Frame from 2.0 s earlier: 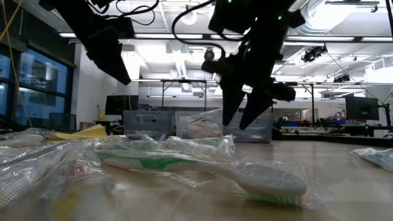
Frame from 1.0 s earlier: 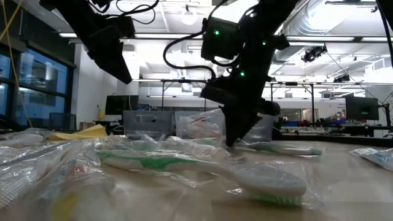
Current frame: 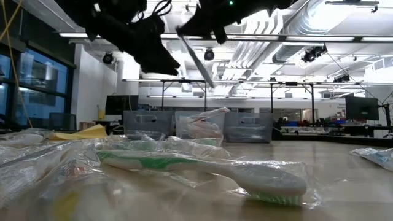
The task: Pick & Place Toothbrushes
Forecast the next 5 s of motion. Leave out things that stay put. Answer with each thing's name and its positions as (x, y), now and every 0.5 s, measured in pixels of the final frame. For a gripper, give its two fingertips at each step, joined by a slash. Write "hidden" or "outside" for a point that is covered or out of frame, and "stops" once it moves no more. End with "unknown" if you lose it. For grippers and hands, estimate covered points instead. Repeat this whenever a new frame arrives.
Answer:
wrapped green toothbrush: (197, 61) (186, 41) (183, 37) (175, 50) (155, 73) (153, 90) (149, 108) (146, 123) (146, 125) stops
robot's left gripper: (177, 73)/(178, 65) (189, 45)/(188, 33) (188, 42)/(188, 41) (180, 58)/(180, 58) (150, 83)/(150, 83) (150, 99)/(150, 99) (142, 112)/(144, 111) (141, 108)/(146, 107) (145, 77)/(149, 76) (136, 78)/(140, 76) (138, 71)/(141, 68)
robot's right gripper: (179, 32)/(179, 33) (174, 4)/(174, 4) (174, 4)/(174, 5) (187, 6)/(194, 14) (207, 19)/(214, 28) (211, 25)/(218, 33) (211, 26)/(219, 33) (209, 40)/(218, 46) (202, 84)/(209, 86) (225, 93)/(225, 93) (282, 85)/(282, 85)

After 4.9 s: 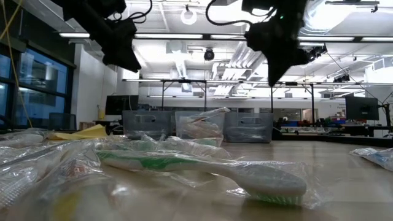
wrapped blue toothbrush: (381, 159) (381, 159) (381, 159) (381, 159) (372, 159) (327, 129) (282, 98) (261, 98) (243, 101) (243, 122) (244, 131)
robot's right gripper: (272, 85)/(272, 85) (319, 78)/(331, 82) (354, 122)/(390, 118) (353, 166)/(390, 160) (356, 167)/(376, 164) (330, 157)/(332, 157) (268, 97)/(268, 97) (244, 90)/(245, 90) (237, 102)/(238, 102) (236, 106)/(239, 107) (238, 92)/(243, 94)

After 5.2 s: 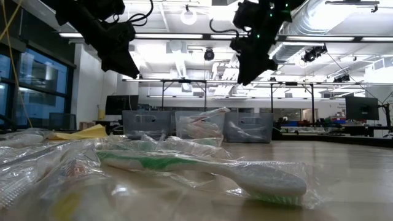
wrapped green toothbrush: (18, 135) (18, 135) (18, 135) (18, 135) (17, 135) (16, 135) (15, 135) (60, 118) (105, 102) (136, 95) (145, 105)
robot's left gripper: (136, 77)/(138, 73) (104, 90)/(104, 84) (46, 83)/(32, 73) outside outside outside outside (10, 93)/(9, 93) (108, 98)/(108, 98) (142, 85)/(142, 85) (145, 103)/(146, 103)

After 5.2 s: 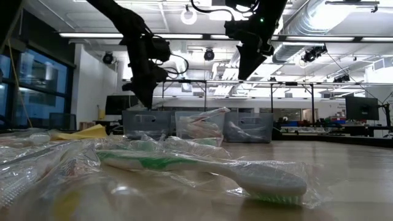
wrapped green toothbrush: (149, 109) (149, 110) (149, 121) stops
robot's left gripper: (147, 109)/(147, 109) (145, 112)/(146, 111) (137, 103)/(141, 102) (137, 89)/(141, 88) (128, 93)/(130, 90) (70, 99)/(67, 95) (49, 103)/(51, 98) (40, 129)/(42, 129) (37, 135)/(39, 134) (38, 142)/(39, 140) (29, 147)/(27, 146)

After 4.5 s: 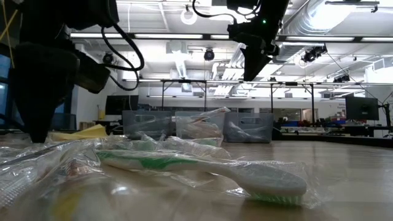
wrapped red toothbrush: (20, 144) (16, 145) (69, 118) (122, 91) (164, 81) (189, 91) (200, 106) (200, 118) (199, 123) stops
robot's left gripper: (38, 142)/(39, 140) (29, 147)/(27, 146) (37, 129)/(36, 129) (146, 71)/(146, 72) (191, 63)/(191, 63) (211, 85)/(211, 86) (219, 91)/(218, 92) (218, 106)/(218, 107) (212, 117)/(211, 118) (215, 110)/(212, 116) (217, 97)/(214, 107)
robot's right gripper: (247, 81)/(250, 81) (247, 81)/(250, 81) (247, 81)/(250, 81) (247, 81)/(250, 81) (267, 71)/(271, 69) (284, 69)/(289, 68) (279, 70)/(284, 69) stops

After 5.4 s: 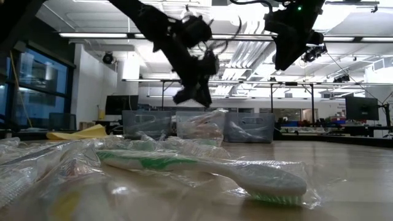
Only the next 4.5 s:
wrapped orange toothbrush: (9, 151) (9, 151) (9, 151) (9, 151) (9, 151) (9, 151) (20, 141) (80, 93) (174, 76) (198, 88)
robot's left gripper: (210, 102)/(208, 105) (165, 82)/(165, 82) (103, 102)/(103, 102) (32, 117)/(23, 116) (27, 126)/outside (15, 143)/outside (17, 146)/(11, 146) (78, 95)/(77, 95) (168, 78)/(168, 78) (199, 87)/(199, 88)

